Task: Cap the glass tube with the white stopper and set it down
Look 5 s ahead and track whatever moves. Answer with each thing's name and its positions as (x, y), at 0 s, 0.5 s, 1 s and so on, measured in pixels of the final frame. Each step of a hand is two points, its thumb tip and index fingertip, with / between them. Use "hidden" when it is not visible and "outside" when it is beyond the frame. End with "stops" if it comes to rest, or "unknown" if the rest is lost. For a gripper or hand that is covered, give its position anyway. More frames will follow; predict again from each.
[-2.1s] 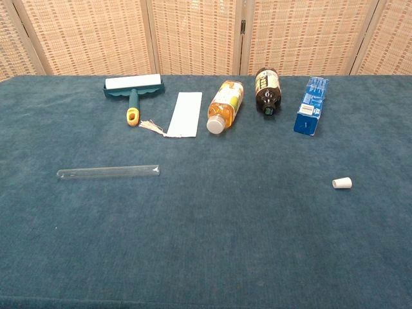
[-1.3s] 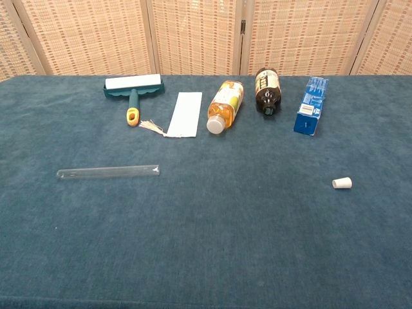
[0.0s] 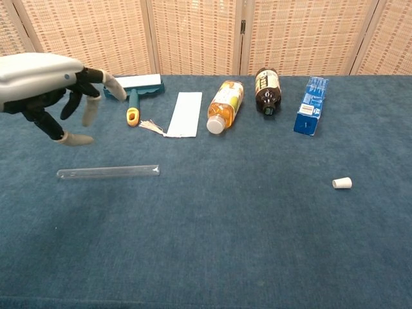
clear glass tube: (108, 172) (108, 172) (108, 172) (108, 172) (107, 173) (105, 171) (103, 161) (92, 136) (87, 130) (89, 140) (92, 148)
left robot hand: (92, 140)/(124, 98) (117, 168)/(137, 144) (121, 176)/(132, 158) (121, 178)/(128, 164) (120, 177)/(124, 167) (117, 177)/(120, 167) (111, 166)/(116, 157) (97, 140)/(103, 130) (90, 135)/(96, 124) (91, 145)/(98, 134) (94, 152)/(101, 141)
right robot hand: outside outside outside outside outside outside outside outside outside (411, 124)/(395, 125) (408, 160)/(371, 167)

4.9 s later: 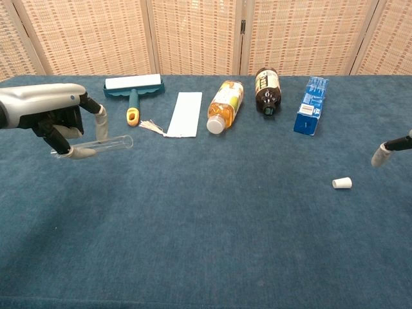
clear glass tube: (93, 147) (91, 149) (89, 150) (88, 151) (87, 148) (85, 148) (85, 149) (86, 151) (86, 154) stops
white stopper: (342, 183) (342, 183) (337, 185) (329, 180) stops
left robot hand: (95, 152)/(102, 141) (93, 153)/(100, 143) (92, 155)/(99, 144) (91, 155)/(97, 145) (89, 152)/(96, 142) (88, 153)/(94, 142) (88, 154)/(94, 143) (88, 156)/(95, 145) (88, 158)/(95, 147) stops
right robot hand: (411, 158)/(374, 164) (393, 169)/(357, 178) (374, 167)/(346, 184) (370, 160)/(333, 171) (381, 144)/(340, 134) (386, 141)/(349, 108) (375, 149)/(352, 126) (353, 174)/(338, 162) (344, 183)/(328, 167) (338, 184)/(324, 169) (333, 183)/(321, 171)

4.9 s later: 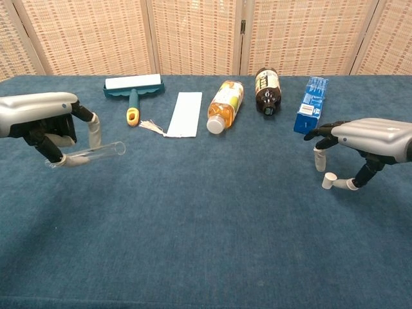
clear glass tube: (86, 155) (86, 156) (88, 142) (104, 98) (129, 84) (149, 80) (158, 81) (160, 81) (162, 82) (162, 83) (157, 86)
white stopper: (329, 180) (329, 180) (321, 155) (286, 52) (241, 21) (207, 14) (197, 19) (198, 24) (194, 31) (193, 34) (196, 41)
left robot hand: (88, 160)/(95, 149) (88, 162)/(95, 151) (90, 147)/(96, 136) (106, 102)/(111, 90) (131, 87)/(135, 76) (152, 82)/(155, 72) (161, 82)/(164, 72) (162, 82)/(165, 72) (164, 82)/(167, 73) (164, 83)/(167, 73) (161, 85)/(164, 75)
right robot hand: (333, 183)/(321, 170) (333, 182)/(323, 173) (325, 156)/(317, 147) (292, 52)/(285, 41) (248, 21)/(241, 8) (213, 14)/(207, 2) (204, 19)/(197, 6) (205, 24)/(197, 12) (199, 31)/(192, 19) (196, 36)/(190, 24) (202, 60)/(188, 30)

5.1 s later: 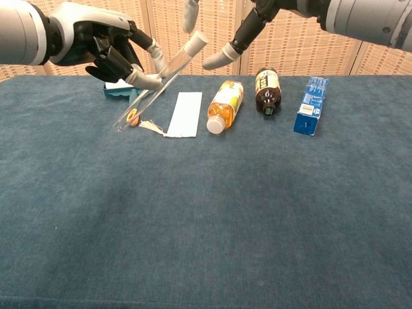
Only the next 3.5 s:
clear glass tube: (156, 87) (137, 104) (153, 145) (165, 158) stops
white stopper: (196, 43) (178, 80) (200, 151) (207, 167) (211, 166) stops
left robot hand: (161, 86)/(164, 76) (141, 105)/(146, 95) (162, 151)/(167, 142) (170, 163)/(174, 155) (171, 156)/(184, 141) (140, 120)/(160, 96) outside outside
right robot hand: (204, 66)/(187, 31) (239, 36)/(222, 0) (272, 30)/(254, 0) (281, 32)/(261, 0) (297, 30)/(277, 0) (350, 44)/(332, 6) (411, 71)/(397, 31) outside

